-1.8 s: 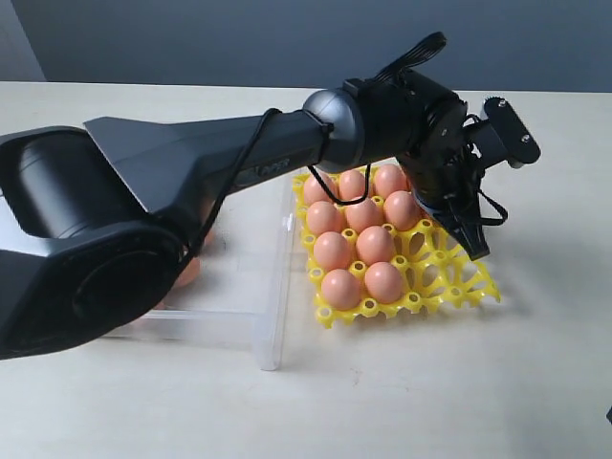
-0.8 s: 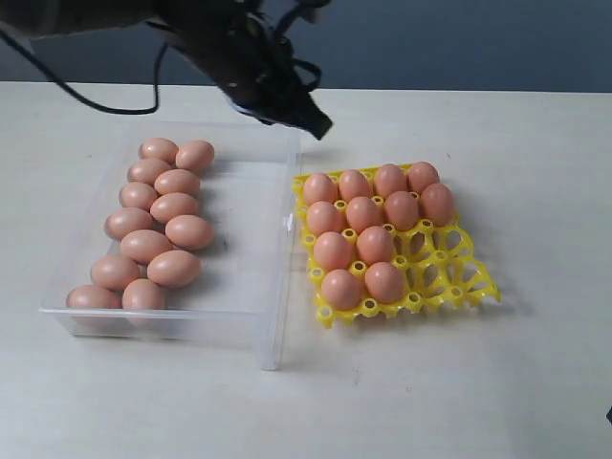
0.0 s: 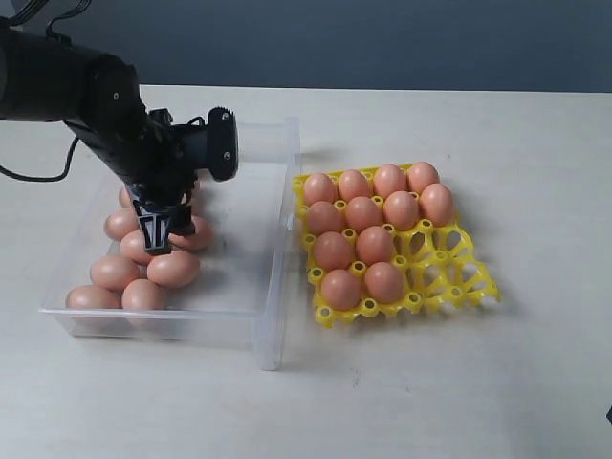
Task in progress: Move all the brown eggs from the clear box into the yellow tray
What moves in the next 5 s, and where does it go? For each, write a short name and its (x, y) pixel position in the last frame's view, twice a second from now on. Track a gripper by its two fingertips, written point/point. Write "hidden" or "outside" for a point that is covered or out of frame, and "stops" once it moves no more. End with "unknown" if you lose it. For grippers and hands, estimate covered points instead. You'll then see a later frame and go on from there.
brown egg: (189, 231) (185, 229) (185, 228) (286, 174) (378, 172) (427, 222) (424, 233) (416, 241) stops
robot's left gripper: (191, 189)/(190, 234) (191, 210)/(189, 249) (194, 211)/(193, 248) (231, 156)/(245, 190) (396, 161)/(414, 195) (426, 212)/(441, 243) (422, 212)/(438, 243) (419, 206)/(441, 249) (448, 180)/(449, 181) (323, 147)/(323, 147) (185, 165)/(207, 178)

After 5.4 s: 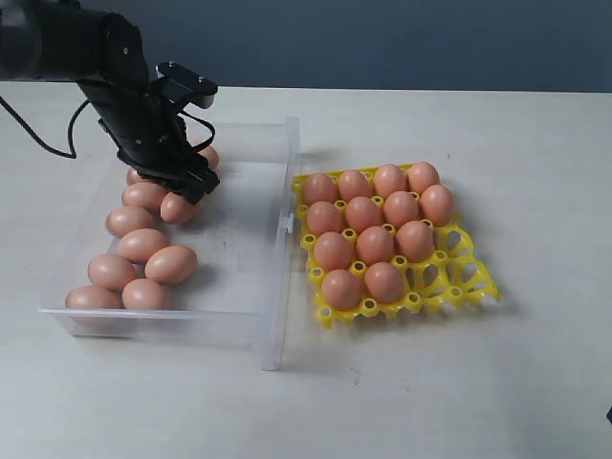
brown egg: (181, 205) (179, 208) (243, 168) (411, 168) (459, 193) (470, 221) (464, 231) (455, 237) stops
robot's left gripper: (167, 178)/(200, 199) (176, 198)/(209, 216) (222, 168)/(248, 187) (431, 148)/(460, 171) (475, 205)/(497, 237) (475, 211)/(497, 243) (472, 209)/(495, 243) (478, 195)/(502, 226) (524, 224)/(525, 224) (494, 249)/(495, 249) (513, 205)/(513, 206)

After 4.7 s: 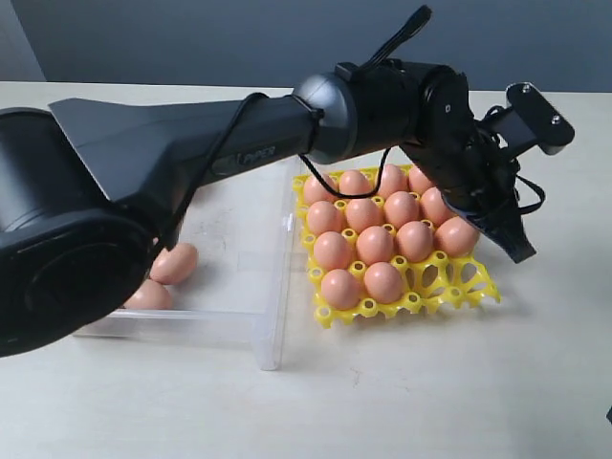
brown egg: hidden hidden hidden (182, 178) (182, 178) (181, 178) (197, 181) (248, 198) (338, 232) (429, 267) (434, 275)
robot's left gripper: (504, 224)/(504, 225) (501, 225)/(501, 225) (491, 225)/(491, 225) (473, 164)/(473, 165) (251, 115)/(251, 115) (170, 165)/(209, 177) (179, 176)/(221, 188) (223, 172)/(250, 185) (413, 158)/(437, 188) (458, 254)/(473, 292) (451, 247)/(471, 295)

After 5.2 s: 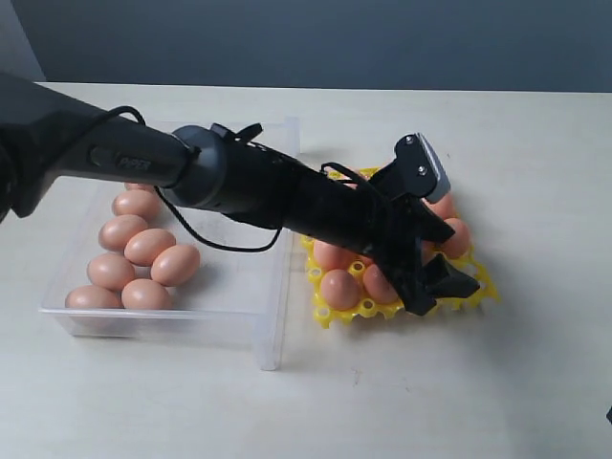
brown egg: (176, 265) (176, 265) (176, 265) (176, 265) (176, 265) (177, 266) (190, 253) (297, 206) (460, 202) (497, 251) (484, 257)
robot's left gripper: (452, 240)/(475, 293) (470, 233)/(471, 234) (399, 203)/(399, 203) (205, 171)/(207, 172) (161, 253)/(182, 278) (168, 239)/(197, 276) (175, 258)/(197, 286) (260, 169)/(288, 188) (481, 225)/(505, 263) (485, 240)/(506, 276) (485, 246)/(505, 285)

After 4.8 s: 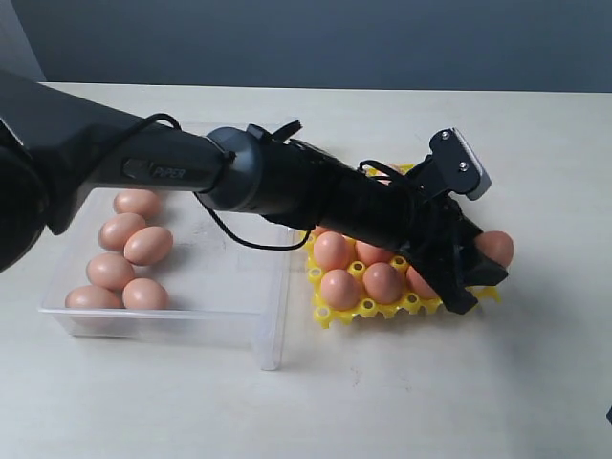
brown egg: (491, 251) (474, 267) stops
robot's left gripper: (482, 243)/(502, 280) (484, 243)/(507, 289) (514, 221)/(515, 222) (488, 213)/(488, 213) (464, 269)/(464, 269) (473, 280)/(473, 280) (496, 247)/(497, 247) (522, 250)/(522, 251) (513, 264)/(513, 265) (498, 275)/(499, 275) (486, 220)/(487, 220)

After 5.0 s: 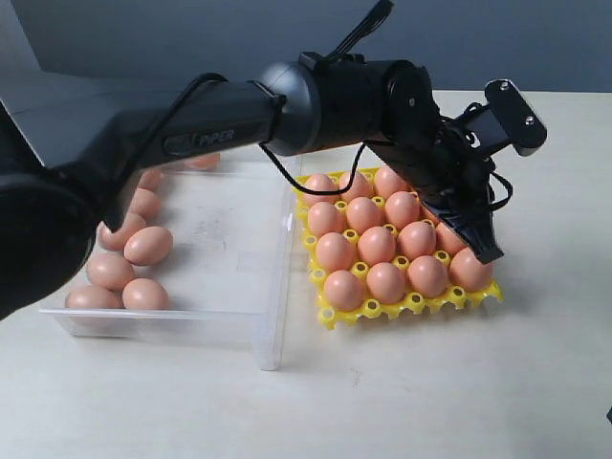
brown egg: (471, 269) (469, 275) (467, 282) hidden (467, 285) stops
robot's left gripper: (486, 220)/(487, 220) (485, 250)/(485, 250) (485, 246)/(485, 246) (489, 298)/(489, 298) (490, 278)/(490, 278) (475, 182)/(476, 182) (356, 137)/(357, 137) (284, 116)/(284, 117) (243, 175)/(243, 175) (147, 49)/(148, 49) outside

